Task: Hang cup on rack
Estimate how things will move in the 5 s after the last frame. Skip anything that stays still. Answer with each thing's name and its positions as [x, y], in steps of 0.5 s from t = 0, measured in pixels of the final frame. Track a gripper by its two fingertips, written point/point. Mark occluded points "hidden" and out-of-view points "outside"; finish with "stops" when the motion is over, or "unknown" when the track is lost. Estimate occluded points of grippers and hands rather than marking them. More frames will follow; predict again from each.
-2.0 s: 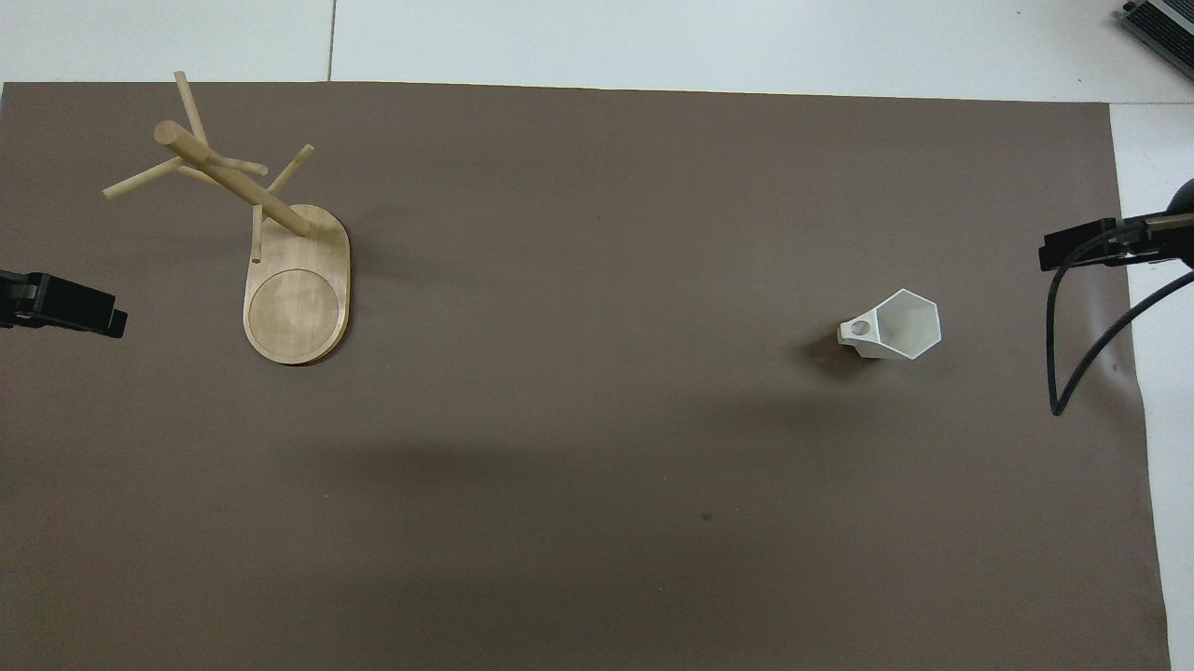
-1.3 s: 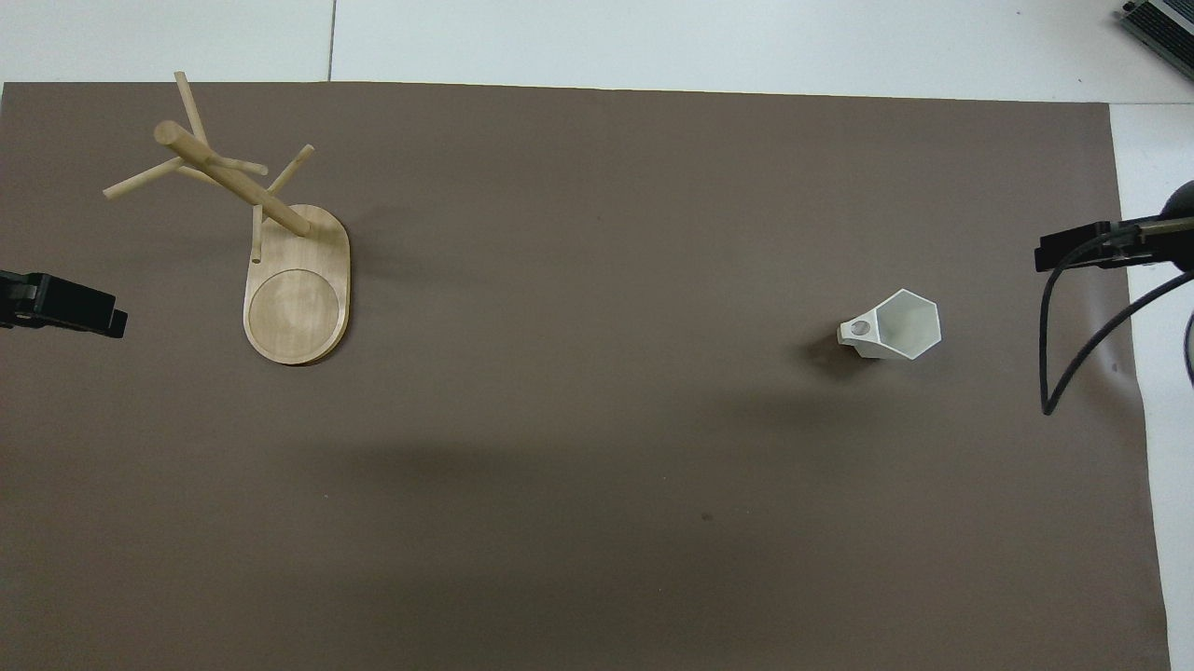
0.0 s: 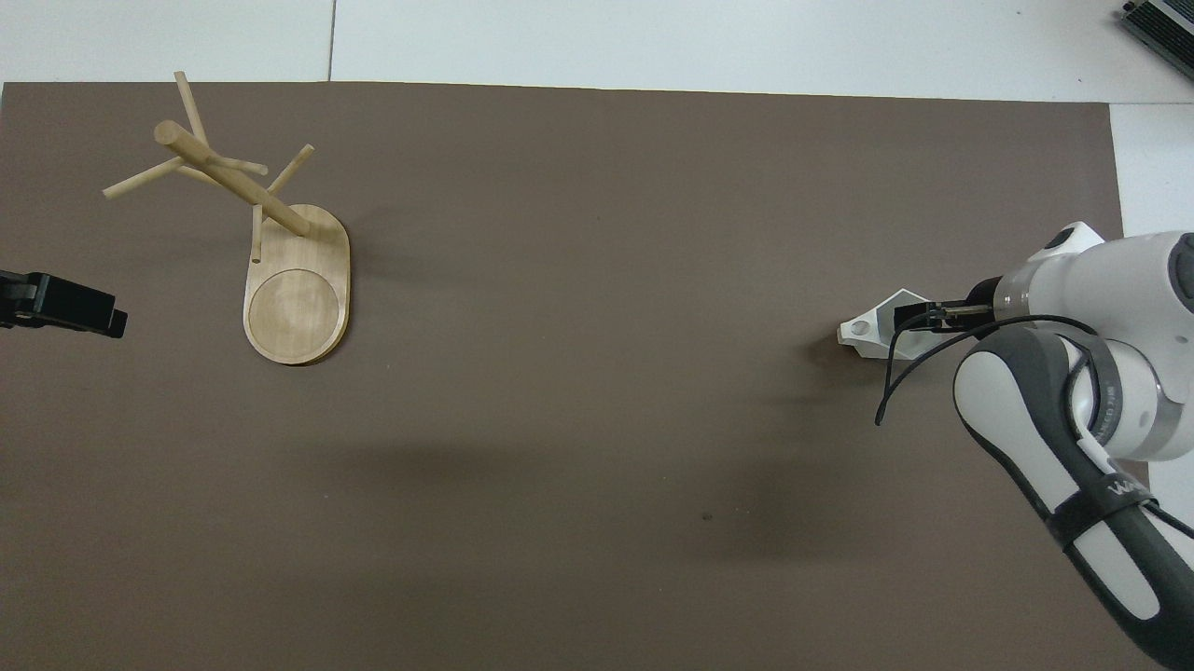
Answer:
white faceted cup: [894, 326] [894, 326] [893, 319] [856, 301] [638, 272] [435, 298] [402, 316] [372, 320] [379, 313] stops
robot's left gripper: [111, 323]/[8, 314] [111, 323]/[8, 314] [111, 323]/[8, 314] [124, 324]/[21, 313] [143, 308]/[40, 316] [233, 259]/[155, 327] [257, 227]/[226, 335] [296, 246]/[289, 354] [305, 264]/[309, 362] [325, 275]/[329, 373] [331, 278]/[334, 377]
robot's right gripper: [969, 327]/[901, 326] [953, 328]/[907, 328] [934, 320]/[932, 320] [906, 285]/[905, 285] [650, 264]/[648, 263] [490, 304]/[488, 304] [466, 325]/[463, 324] [443, 325]/[440, 324] [450, 319]/[448, 318] stops

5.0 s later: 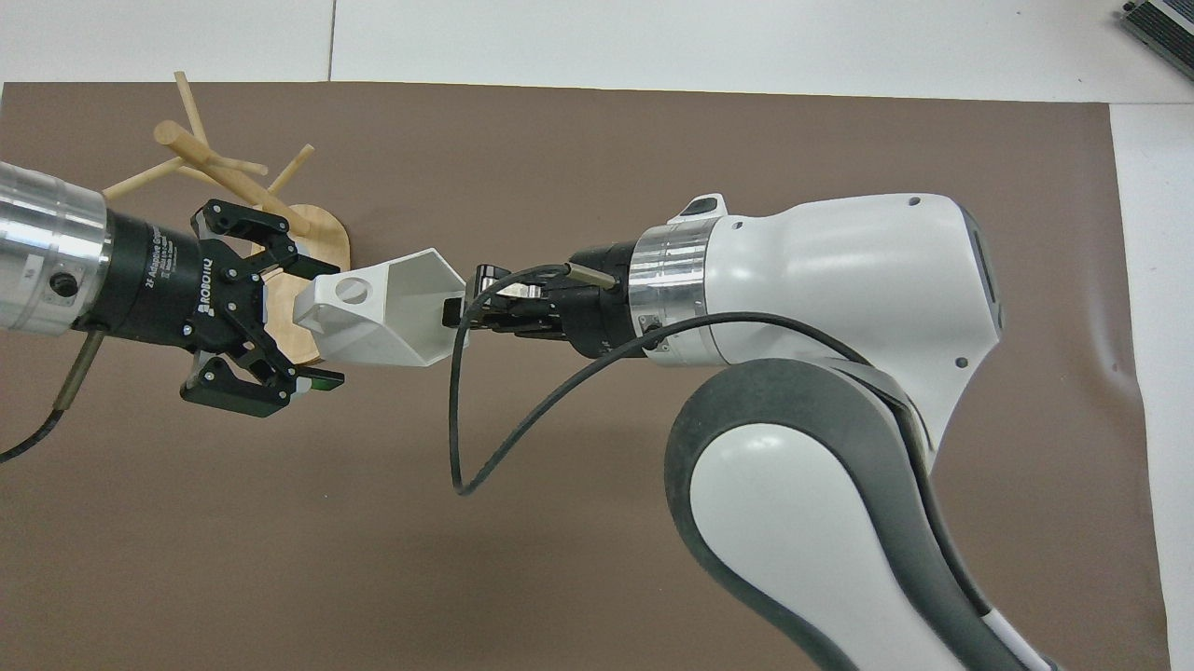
white faceted cup: [382, 311] [382, 311] [382, 311] [382, 311] [383, 311] [385, 306] [379, 297] [365, 265] [347, 252] [343, 242] [326, 224]
robot's left gripper: [331, 278]/[334, 377] [346, 297]/[348, 368] [346, 297]/[348, 368] [345, 298]/[348, 369] [346, 299]/[349, 369] [348, 302]/[352, 371] [341, 297]/[350, 362] [318, 277]/[344, 330] [303, 275]/[336, 315] [304, 264]/[340, 295] [291, 258]/[331, 281]
robot's right gripper: [453, 317]/[450, 316] [453, 317]/[451, 316] [454, 317]/[451, 316] [454, 316]/[451, 315] [455, 316]/[451, 315] [463, 315]/[442, 309] [500, 307]/[422, 280] [617, 223]/[540, 201] [901, 170]/[828, 148] [1078, 223]/[985, 214] [1173, 259]/[1064, 255]

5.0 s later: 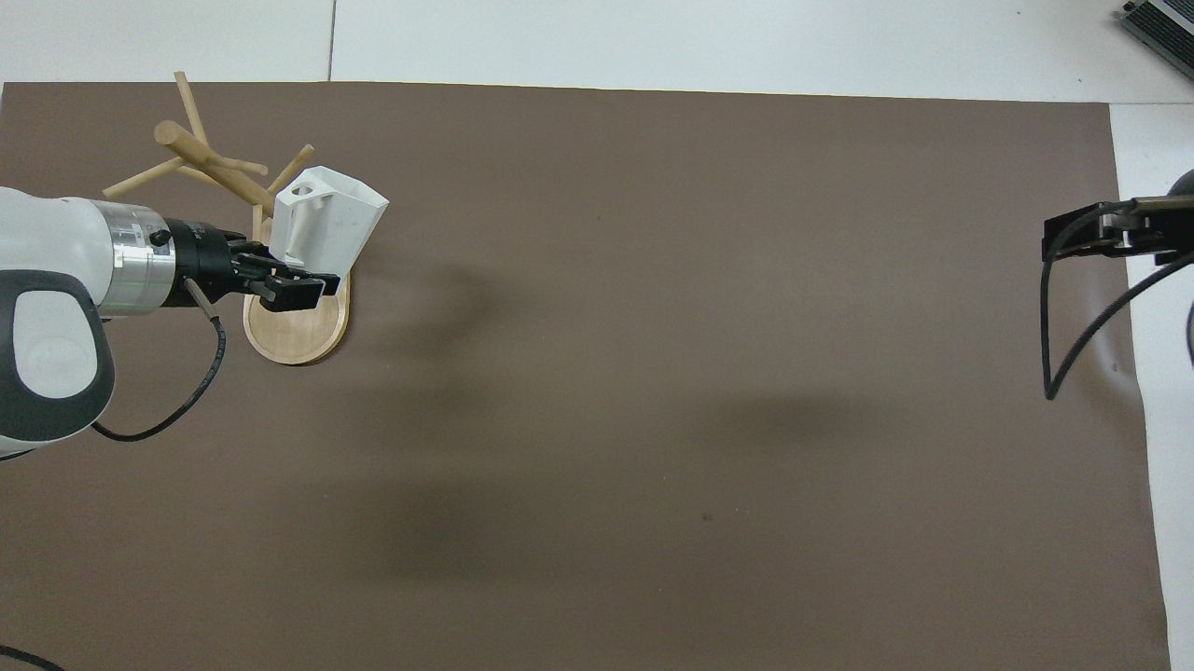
white faceted cup: [326, 224] [311, 220] [308, 218] [300, 198] [295, 196] [276, 194] [258, 197] [265, 177] stops
robot's left gripper: [292, 258]/[331, 281] [282, 260]/[323, 277] [282, 261]/[323, 274] [276, 242]/[320, 251] [277, 242]/[321, 247] [264, 244]/[307, 245] [248, 249]/[290, 246] [237, 253]/[284, 248] [207, 273]/[271, 275] [202, 282]/[266, 323] [256, 299]/[267, 383]
robot's right gripper: [1172, 259]/[1063, 255] [1187, 278]/[1076, 274] outside/[1102, 298] outside/[1090, 298] stops

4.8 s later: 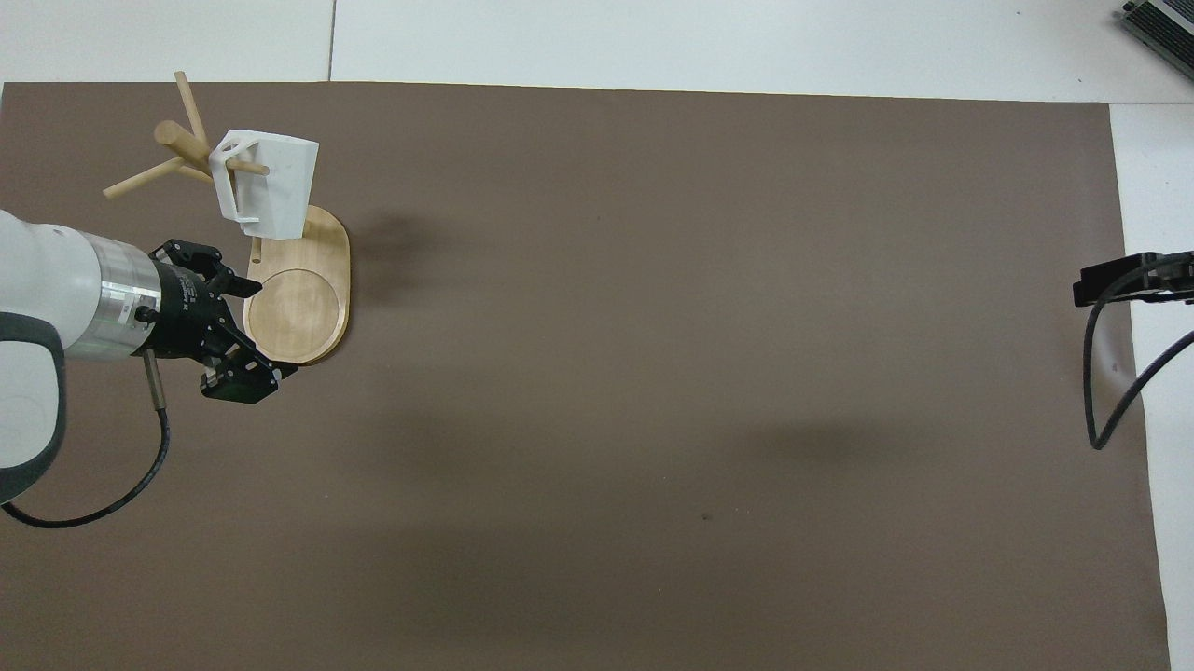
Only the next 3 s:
robot's left gripper: [250, 290]/[287, 362] [250, 305]/[223, 391] [212, 306]/[139, 367] [192, 300]/[100, 324] [124, 307]/[15, 302] [103, 307]/outside [122, 325]/[9, 310]

